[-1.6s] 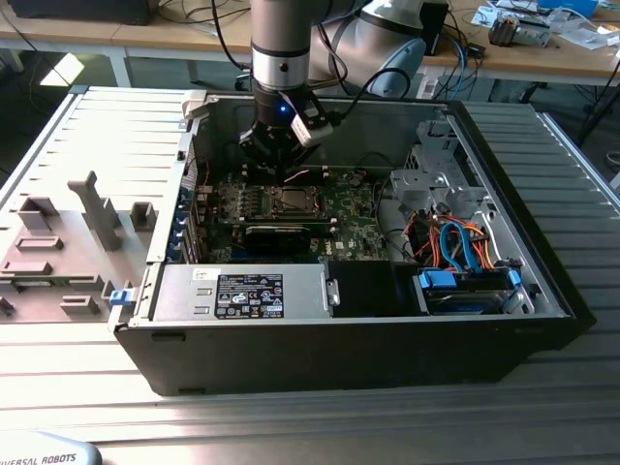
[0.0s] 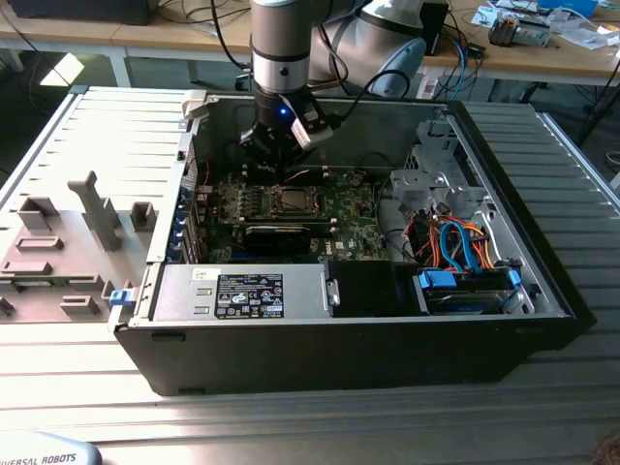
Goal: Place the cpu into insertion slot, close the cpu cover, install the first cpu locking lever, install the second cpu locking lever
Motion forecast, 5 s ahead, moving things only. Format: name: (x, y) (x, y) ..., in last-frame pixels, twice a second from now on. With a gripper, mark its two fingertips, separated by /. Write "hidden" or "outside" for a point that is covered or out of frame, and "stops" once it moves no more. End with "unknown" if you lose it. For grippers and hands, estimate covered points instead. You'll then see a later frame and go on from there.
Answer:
gripper: (281, 183)/(280, 183) (281, 183)/(281, 183) (282, 183)/(281, 183) (283, 181)/(282, 181) (282, 180)/(282, 180) (283, 179)/(282, 179) (283, 180)/(283, 180) (286, 181)/(285, 181) (290, 182)/(290, 182) (294, 182)/(294, 182) (297, 183)/(296, 183)

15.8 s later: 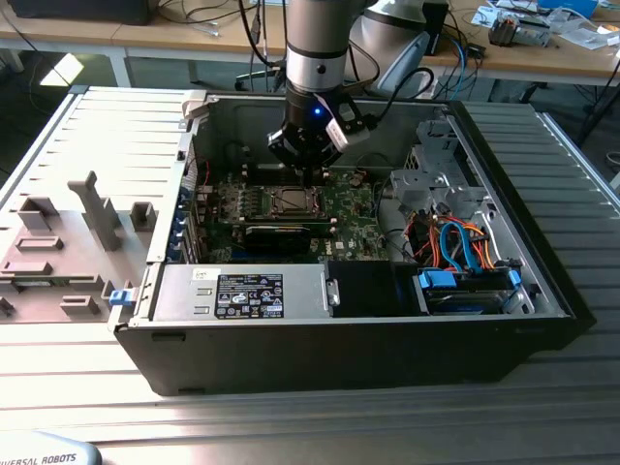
gripper: (307, 186)/(307, 186) (307, 188)/(307, 188) (308, 194)/(307, 194) (308, 199)/(308, 199) (307, 203)/(307, 203) (302, 202)/(302, 202) (297, 203)/(297, 203) (290, 204)/(290, 204) (284, 206)/(283, 206) (282, 210)/(281, 210) (282, 212)/(281, 212)

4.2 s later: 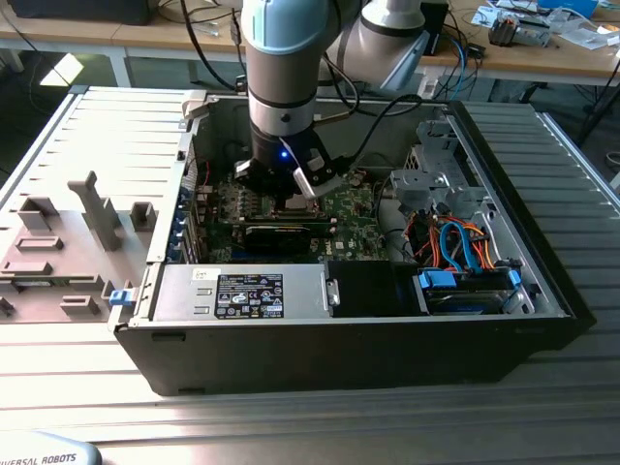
gripper: (282, 207)/(282, 207) (282, 212)/(281, 212) (282, 212)/(281, 212) (282, 209)/(282, 209) (282, 205)/(282, 205) (282, 203)/(282, 204) (282, 200)/(282, 200) (282, 196)/(282, 196) (282, 194)/(282, 194) (282, 199)/(282, 199) (281, 203)/(280, 203)

